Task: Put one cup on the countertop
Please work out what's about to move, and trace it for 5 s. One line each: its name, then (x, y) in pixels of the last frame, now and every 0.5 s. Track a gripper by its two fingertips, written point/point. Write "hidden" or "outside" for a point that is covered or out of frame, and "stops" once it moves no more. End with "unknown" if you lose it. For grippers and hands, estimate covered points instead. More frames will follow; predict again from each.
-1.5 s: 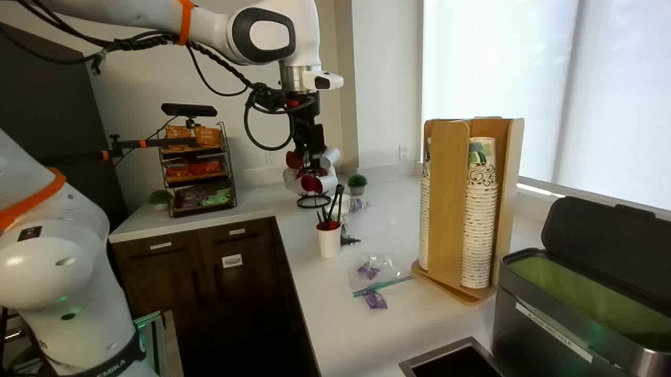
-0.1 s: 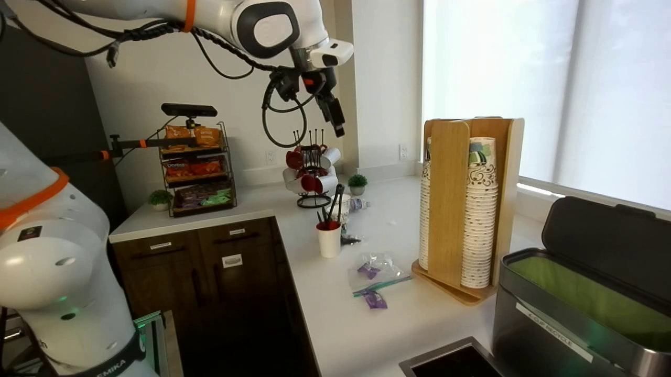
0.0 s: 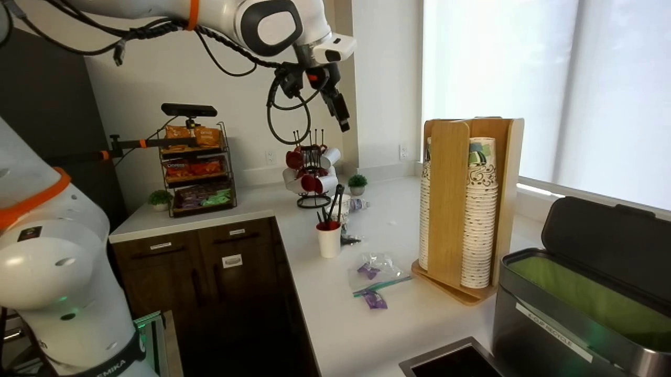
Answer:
gripper: (346, 131)/(335, 118) (382, 117)/(376, 100) (382, 120)/(385, 102) (388, 124)/(401, 104) (396, 123)/(415, 102) (408, 128)/(430, 106) (412, 132)/(434, 110) (417, 141)/(440, 119) stops

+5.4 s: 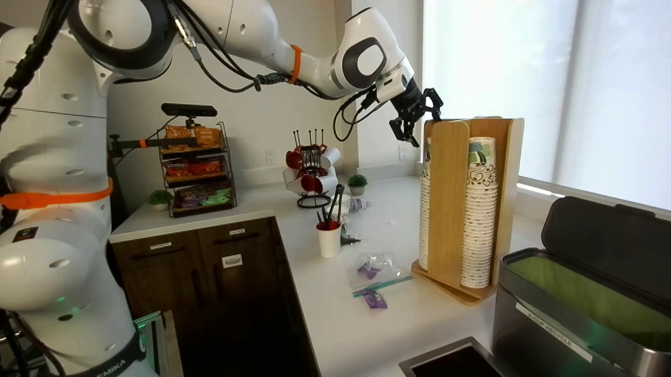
patterned paper cup: (438, 158) (438, 158) (438, 158) (434, 151) (437, 130) (438, 105) (430, 85) (407, 94) (387, 115) (378, 140) (376, 160)
patterned paper cup: (438, 162) (438, 162) (438, 162) (434, 156) (437, 134) (439, 109) (432, 89) (405, 163) (376, 247) (368, 273) (369, 273)
gripper: (418, 146)/(440, 126) (425, 147)/(441, 132) (427, 146)/(433, 140) (422, 139)/(424, 137) (422, 119)/(423, 118) (423, 91)/(425, 90) (413, 69)/(414, 67) (385, 84)/(386, 83) (374, 104)/(375, 102) (368, 128)/(369, 127) (367, 152)/(368, 151)

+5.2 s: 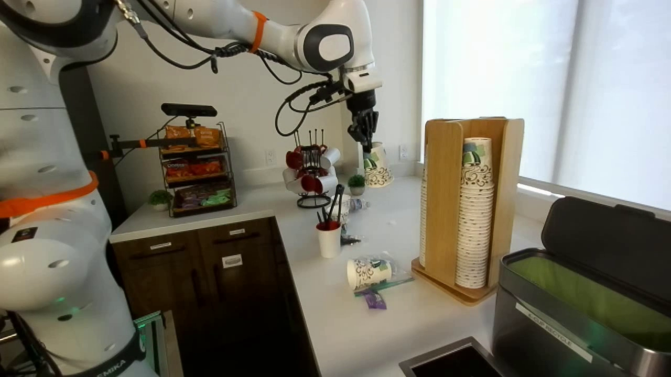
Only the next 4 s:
patterned paper cup: (376, 165) (372, 171) (368, 191) (368, 197) (368, 212) (373, 217) (372, 225) (371, 232) (370, 237)
gripper: (368, 153)/(369, 152) (363, 160)/(364, 159) (359, 181)/(360, 180) (360, 184)/(361, 184) (362, 200)/(363, 200) (367, 204)/(368, 204) (367, 206)/(368, 206) (364, 207)/(368, 207) (359, 205)/(375, 202)

